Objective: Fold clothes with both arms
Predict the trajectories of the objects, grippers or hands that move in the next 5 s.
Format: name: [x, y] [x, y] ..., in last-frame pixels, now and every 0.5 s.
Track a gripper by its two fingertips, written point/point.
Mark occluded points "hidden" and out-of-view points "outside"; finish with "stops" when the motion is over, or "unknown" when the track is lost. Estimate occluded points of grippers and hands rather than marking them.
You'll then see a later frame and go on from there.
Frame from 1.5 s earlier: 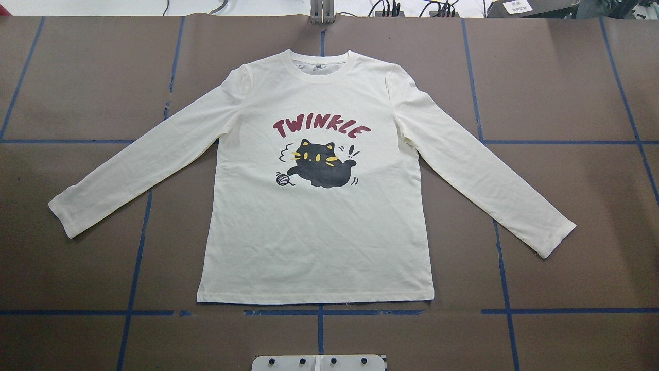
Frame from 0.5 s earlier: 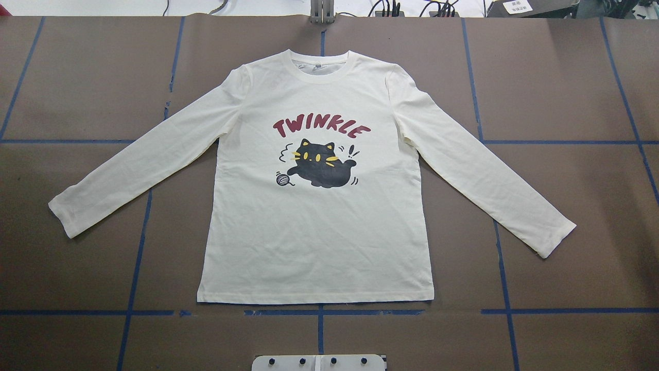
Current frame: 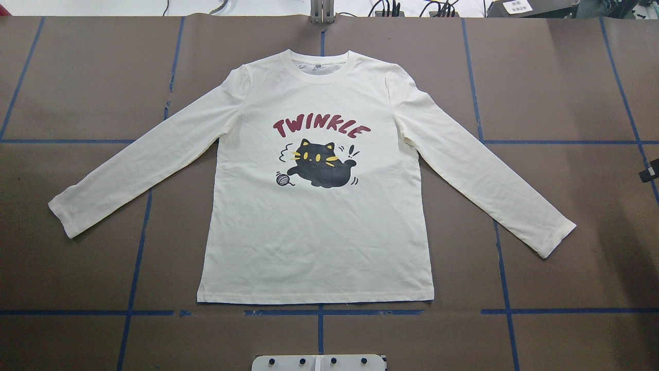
white long-sleeve shirt: [316, 180] [316, 180] [316, 180] [316, 180] [316, 180] [316, 180] [314, 180] [305, 179] [296, 180] stops
robot's right gripper: [637, 180]/outside [580, 201]/[614, 204] [558, 223]/[589, 226] [555, 227]/[582, 231] [562, 226]/[575, 228] [566, 227]/[566, 227] [530, 190]/[530, 190] [415, 112]/[415, 112] [249, 104]/[250, 104] [206, 134]/[210, 135] [201, 119]/[223, 126]

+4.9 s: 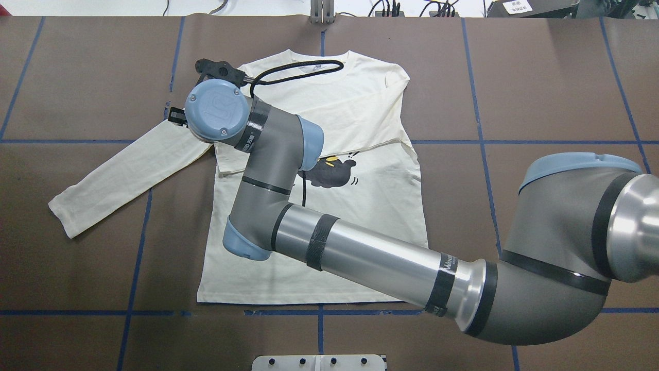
white long-sleeve shirt: [295, 181] [295, 181] [295, 181] [295, 181] [295, 181] [296, 181] [303, 180] [311, 180] [317, 181] stops
robot's left gripper: outside [2, 169]/[36, 167] [33, 191]/[64, 188] [40, 200]/[69, 197] [54, 209]/[77, 207] [76, 202]/[77, 202] [128, 171]/[129, 171] [285, 120]/[286, 120] [390, 123]/[390, 123] [414, 137]/[421, 134] [387, 145]/[416, 133]
robot's right gripper: [197, 125]/[219, 131] [278, 92]/[314, 108] [394, 79]/[426, 99] [405, 84]/[437, 104] [402, 85]/[434, 105] [402, 85]/[434, 104] [417, 82]/[448, 103] [487, 80]/[517, 101] [523, 77]/[553, 98] [531, 84]/[561, 105] [493, 110]/[525, 130]

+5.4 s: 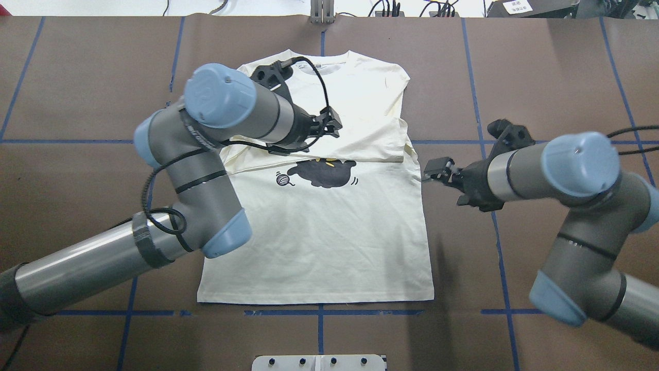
robot's left gripper: [311, 147]/[338, 133] [274, 132]/[301, 116] [272, 133]/[299, 117] [273, 134]/[300, 118] [268, 136]/[295, 119] [236, 224]/[265, 211] [192, 293]/[221, 281] [189, 307]/[215, 296] [189, 306]/[212, 297] [192, 305]/[207, 299] [197, 300]/[197, 300]
robot's right gripper: [425, 179]/[457, 200] [394, 262]/[426, 282] [405, 282]/[432, 298] [418, 284]/[439, 296] [429, 293]/[429, 293] [423, 298]/[423, 299] stops

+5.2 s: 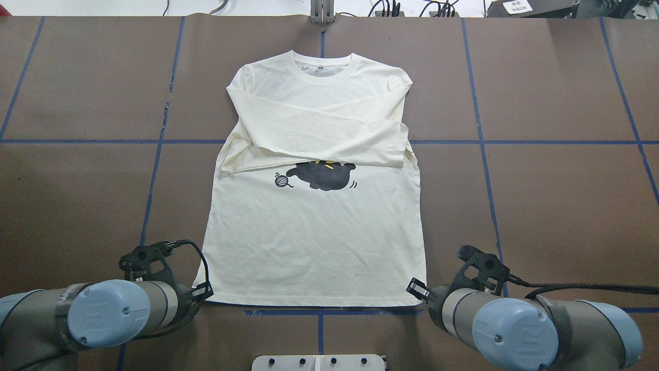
white long-sleeve shirt: [316, 183] [320, 207] [322, 203] [322, 168] [322, 155] [322, 148] stops
robot's left gripper: [197, 299]/[197, 299] [192, 307]/[192, 307] [184, 293]/[184, 293] [211, 172]/[211, 172] [218, 108]/[219, 107] [226, 101]/[226, 100] [227, 101]/[229, 100] [223, 95]/[232, 90] [215, 95]/[224, 91] [212, 91]/[220, 87] [211, 90]/[219, 85]
robot's right gripper: [423, 295]/[424, 296] [439, 316]/[440, 316] [444, 279]/[445, 280] [418, 174]/[418, 175] [422, 116]/[423, 116] [416, 102]/[417, 102] [412, 97]/[414, 98] [406, 101]/[419, 107] [412, 156]/[429, 169] [415, 183]/[432, 196] [417, 191]/[433, 203]

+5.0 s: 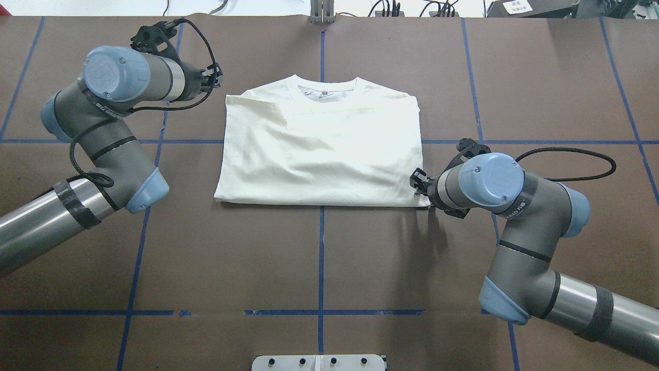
white long-sleeve shirt: [322, 146] [325, 149] [353, 187] [394, 248] [396, 259] [396, 259] [396, 259] [395, 257] [386, 246] [359, 202] [356, 197]
robot's left gripper: [211, 89]/[219, 85] [210, 87]/[219, 82] [215, 82]/[223, 78] [242, 93]/[250, 88] [263, 156]/[272, 149] [261, 227]/[277, 215] [267, 262]/[283, 248] [273, 242]/[275, 241] [271, 199]/[273, 198] [284, 108]/[285, 107] [289, 87]/[301, 79]
robot's right gripper: [417, 191]/[433, 203] [423, 204]/[423, 205] [446, 258]/[447, 259] [469, 369]/[471, 370] [447, 323]/[477, 341] [427, 235]/[462, 263] [422, 211]/[456, 236] [424, 210]/[458, 236] [419, 208]/[453, 233] [399, 197]/[432, 223] [387, 194]/[420, 219]

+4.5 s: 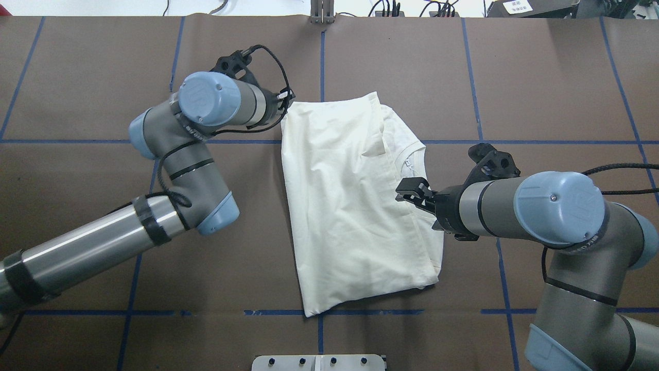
white long-sleeve shirt: [359, 202] [356, 197] [352, 193] [350, 191] [350, 191] [350, 191] [350, 191] [353, 195] stops
robot's left gripper: [284, 108]/[285, 107] [289, 87]/[301, 79] [283, 92]/[297, 83] [279, 95]/[293, 85] [277, 96]/[291, 86] [277, 96]/[291, 86] [274, 100]/[288, 90] [273, 171]/[287, 158] [283, 268]/[299, 254] [282, 305]/[298, 291] [282, 305]/[295, 294]
robot's right gripper: [399, 197]/[432, 223] [387, 194]/[420, 219] [387, 223]/[421, 244] [399, 243]/[432, 262] [400, 256]/[427, 271] [409, 260]/[421, 268] [412, 264]/[413, 265] [417, 271]/[418, 271] [418, 276]/[419, 277] stops

